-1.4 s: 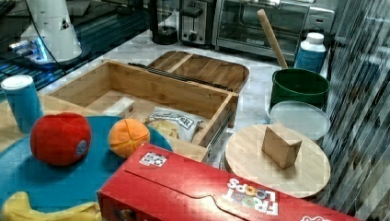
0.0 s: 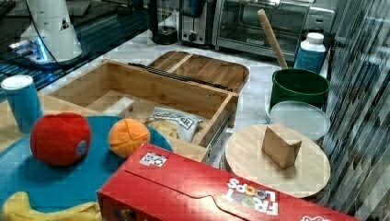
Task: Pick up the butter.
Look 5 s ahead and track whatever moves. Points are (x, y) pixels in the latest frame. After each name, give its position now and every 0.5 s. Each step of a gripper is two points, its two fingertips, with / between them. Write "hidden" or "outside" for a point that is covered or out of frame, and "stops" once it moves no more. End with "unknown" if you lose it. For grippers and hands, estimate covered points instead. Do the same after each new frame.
white butter box: (117, 110) (117, 110) (117, 110) (117, 110) (117, 110) (117, 110) (117, 110) (117, 110) (114, 109) (111, 107) (114, 100)
black robot gripper: (155, 10)/(194, 17) (140, 29)/(178, 35) (124, 47)/(161, 53) (109, 64)/(145, 70) (94, 75)/(136, 82) (90, 87)/(132, 95) (93, 99)/(132, 108) (96, 109)/(129, 118) (98, 111)/(122, 117) (101, 109)/(119, 115) (106, 100)/(123, 107)

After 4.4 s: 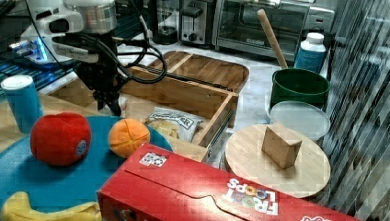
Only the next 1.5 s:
white butter box: (111, 109) (113, 102) (117, 90) (122, 69)
black robot gripper: (101, 111)/(118, 116) (105, 102)/(122, 109) (111, 88)/(127, 96) (119, 66)/(135, 74)

